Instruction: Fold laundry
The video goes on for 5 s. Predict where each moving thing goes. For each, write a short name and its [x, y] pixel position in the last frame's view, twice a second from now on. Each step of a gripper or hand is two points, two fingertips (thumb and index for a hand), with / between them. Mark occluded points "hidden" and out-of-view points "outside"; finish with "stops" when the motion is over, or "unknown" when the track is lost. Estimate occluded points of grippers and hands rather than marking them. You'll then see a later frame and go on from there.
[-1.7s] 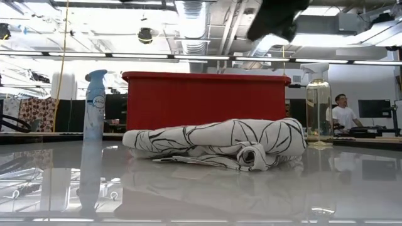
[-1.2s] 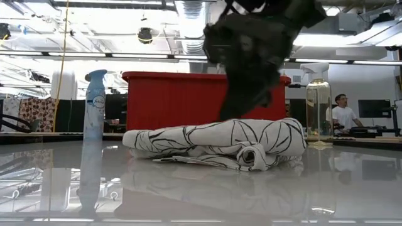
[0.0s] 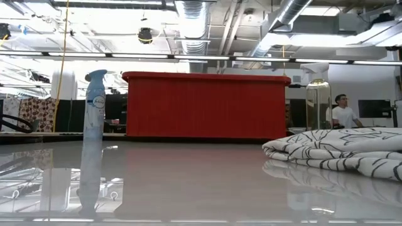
white cloth with black line pattern: [352, 153] [352, 153] [380, 153] hidden hidden hidden hidden hidden hidden hidden hidden
robot's right gripper: outside [340, 122]/[340, 122] outside outside outside outside outside outside outside outside/[251, 2] [240, 27]/[250, 29]

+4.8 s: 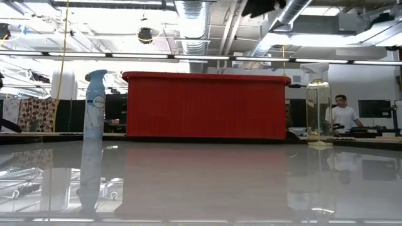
hand on the left: outside outside outside outside outside outside [115, 1]/[104, 5] [111, 2]/[97, 13] [105, 4]/[87, 27] [120, 5]/[90, 42] [121, 3]/[106, 33]
robot's left gripper: outside [175, 31]/[181, 27] [182, 58]/[188, 54] [183, 56]/[189, 53] [187, 47]/[193, 43] [194, 53]/[200, 49] [197, 82]/[204, 80] [188, 103]/[196, 100] [185, 104]/[192, 100] [186, 106]/[192, 103] [196, 103]/[197, 103]
robot's right gripper: [241, 13]/[250, 15] [233, 55]/[242, 56] [228, 63]/[237, 63] [230, 64]/[239, 64] [230, 65]/[239, 65] [233, 55]/[242, 56] [245, 46]/[254, 47] stops

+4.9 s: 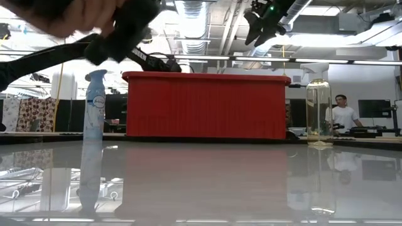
dark blue jeans: hidden [199, 100] [192, 68] [188, 65] [187, 60] [190, 55] [196, 48] [217, 38] [239, 28] [234, 51] [200, 73]
robot's left gripper: [195, 108]/[195, 108] [198, 60]/[198, 60] outside outside outside outside outside outside outside outside outside
robot's right gripper: [246, 43]/[255, 45] [247, 45]/[256, 47] [242, 63]/[250, 63] [217, 64]/[221, 64] [214, 77]/[219, 75] [217, 78]/[220, 77] [221, 31]/[221, 31] outside outside outside outside

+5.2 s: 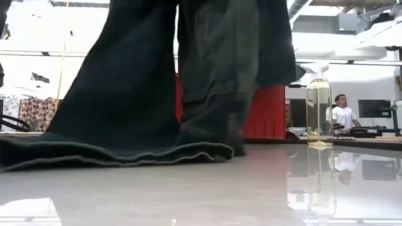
dark blue jeans: [179, 82] [184, 87] [190, 98] [198, 127] [198, 128] [197, 128] [197, 128] [201, 124] [221, 100] [244, 90] [270, 88]
robot's left gripper: outside outside outside outside outside outside outside outside outside outside [176, 55]/[186, 45]
robot's right gripper: outside outside outside outside [296, 32]/[292, 41] [239, 72]/[231, 71] [195, 109]/[191, 102] [168, 134]/[167, 124] [177, 48]/[177, 48] outside outside

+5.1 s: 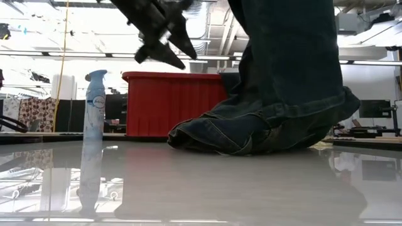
dark blue jeans: [276, 88] [285, 88] [293, 88] [298, 90] [286, 89] [239, 73] [193, 71] [178, 87] [187, 88] [184, 82] [182, 81]
robot's left gripper: [187, 67]/[197, 58] [202, 94]/[211, 85] [208, 91]/[213, 80] [223, 118]/[226, 104] [221, 81]/[221, 81] [162, 20]/[163, 20] [117, 10]/[117, 10] [68, 16]/[68, 16] [28, 31]/[27, 30] outside outside

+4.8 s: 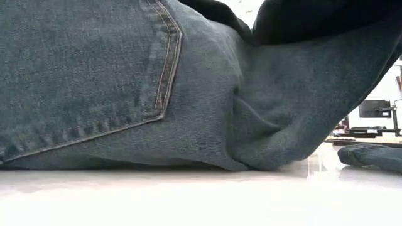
dark blue jeans: [182, 82] [182, 80] [190, 90] [208, 108] [220, 116] [217, 118] [194, 111] [193, 115] [197, 119] [199, 121] [201, 124]
robot's left gripper: outside outside outside outside [103, 84]/[107, 77] [85, 132]/[87, 128] [28, 142]/[27, 147] [8, 130]/[6, 135] [22, 134]/[22, 139] [11, 142]/[9, 147] [14, 143]/[11, 147]
robot's right gripper: outside outside outside outside outside outside outside [329, 21]/[327, 23] outside outside outside

